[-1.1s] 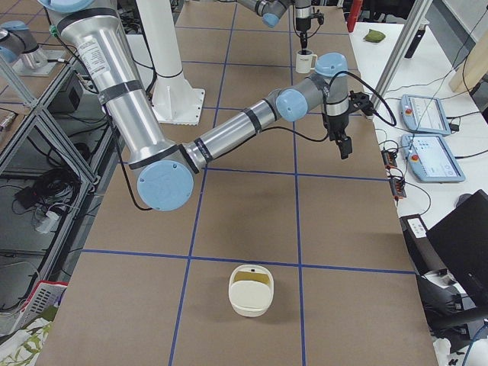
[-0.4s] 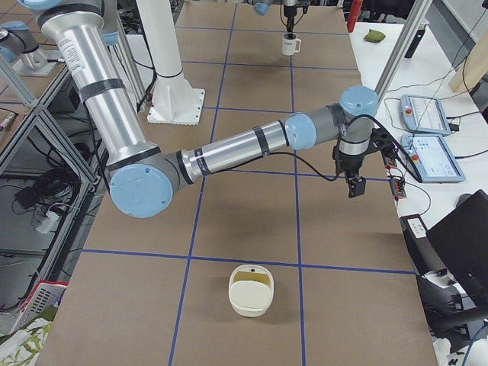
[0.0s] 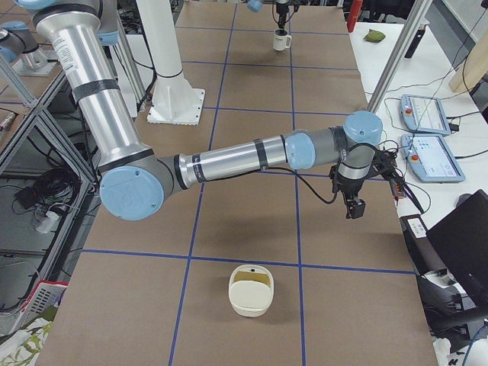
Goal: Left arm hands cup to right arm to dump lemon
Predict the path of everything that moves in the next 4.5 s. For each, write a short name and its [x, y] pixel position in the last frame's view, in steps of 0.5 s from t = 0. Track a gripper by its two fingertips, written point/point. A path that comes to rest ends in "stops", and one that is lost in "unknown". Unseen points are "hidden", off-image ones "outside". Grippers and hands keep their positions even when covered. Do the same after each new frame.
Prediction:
robot's left gripper: [283, 34]/[282, 34] [280, 33]/[280, 33] [282, 28]/[280, 33] [289, 5]/[285, 13] outside outside stops
robot's right gripper: [336, 192]/[349, 215] [330, 202]/[343, 225] [330, 203]/[342, 227] [330, 203]/[342, 227] [325, 204]/[337, 228] [308, 223]/[316, 248] [301, 233]/[308, 258] stops

